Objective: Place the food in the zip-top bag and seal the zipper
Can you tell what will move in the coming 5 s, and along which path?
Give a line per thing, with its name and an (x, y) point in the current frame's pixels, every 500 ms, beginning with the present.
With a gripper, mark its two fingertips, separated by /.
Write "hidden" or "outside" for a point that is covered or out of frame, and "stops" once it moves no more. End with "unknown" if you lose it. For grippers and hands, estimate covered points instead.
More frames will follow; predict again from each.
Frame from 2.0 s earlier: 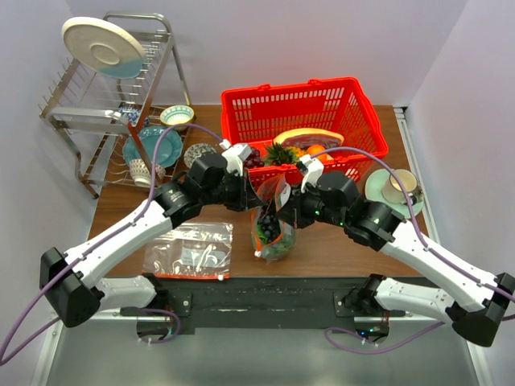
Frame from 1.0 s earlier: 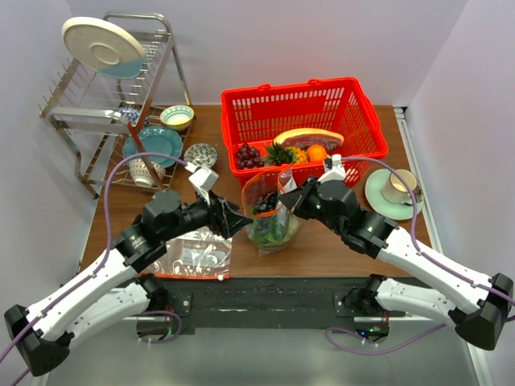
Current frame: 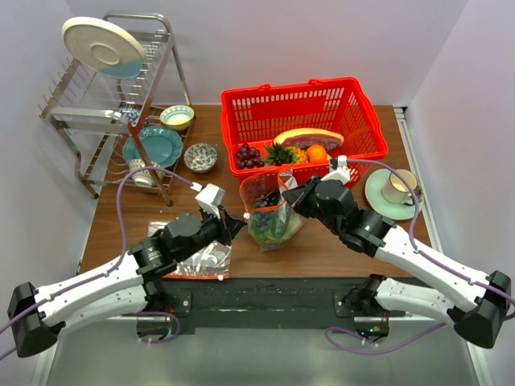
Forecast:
clear zip-top bag of vegetables: (271, 209) (273, 211) (273, 210) (273, 210) (272, 209) (271, 216) (267, 218) (264, 217) (274, 207) (278, 207) (278, 211)
robot's left gripper: (246, 220)/(246, 220) (245, 221)/(253, 226) (248, 223)/(260, 232) (250, 220)/(252, 221) (245, 220)/(246, 221) (240, 221)/(241, 222) (235, 221)/(235, 221) (232, 218)/(233, 218) (236, 207)/(237, 207) (245, 198)/(245, 198) (255, 208)/(255, 209)
robot's right gripper: (285, 193)/(285, 193) (285, 192)/(285, 192) (286, 192)/(286, 192) (286, 192)/(286, 192) (278, 191)/(286, 193) (261, 186)/(276, 170) (271, 185)/(289, 171) (286, 178)/(295, 172) (308, 173)/(308, 173) (321, 179)/(321, 179) (309, 190)/(327, 179)

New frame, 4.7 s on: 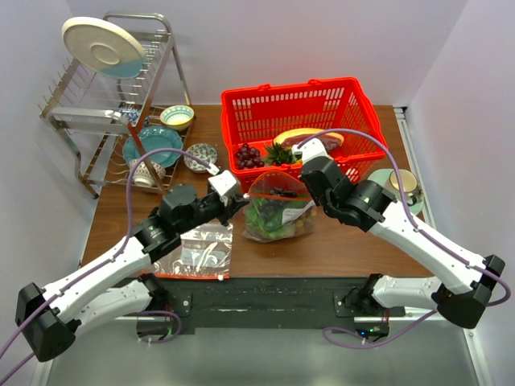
clear zip-top bag of vegetables: (278, 208) (278, 211) (277, 212) (274, 216) (269, 220) (266, 223) (265, 224) (264, 224) stops
robot's left gripper: (248, 198)/(248, 199) (256, 211)/(256, 212) (254, 217)/(254, 217) (249, 218)/(249, 219) (245, 215)/(245, 216) (243, 211)/(245, 220) (244, 211)/(246, 221) (245, 211)/(247, 216) (247, 213)/(247, 213) (248, 216)/(248, 216) (242, 211)/(242, 211)
robot's right gripper: (321, 183)/(321, 183) (294, 190)/(314, 173) (261, 223)/(261, 198) (252, 224)/(246, 199) (249, 225)/(243, 207) (247, 216)/(247, 216) (249, 213)/(249, 213) (249, 214)/(249, 214) (249, 216)/(248, 210) (247, 217)/(245, 210) (244, 211)/(244, 211)

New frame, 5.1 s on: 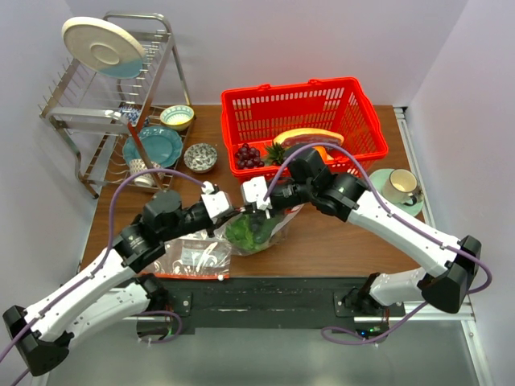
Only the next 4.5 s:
clear zip-top bag of vegetables: (260, 223) (261, 224) (265, 225) (262, 225) (253, 223) (248, 219) (248, 219) (252, 223) stops
robot's left gripper: (240, 209)/(240, 209) (234, 200)/(234, 200) (228, 195)/(228, 195) (219, 193)/(219, 193) (212, 191)/(212, 191) (205, 189)/(205, 189) (201, 188)/(209, 190) (191, 168)/(215, 173) (169, 184)/(197, 190) (171, 191)/(197, 196)
robot's right gripper: (244, 210)/(244, 209) (259, 207)/(259, 207) (267, 210)/(267, 209) (287, 220)/(287, 220) (298, 220)/(298, 220) (289, 198)/(290, 198) (284, 196)/(291, 187) (294, 180)/(323, 161) (316, 194)/(345, 186) (316, 208)/(341, 199)

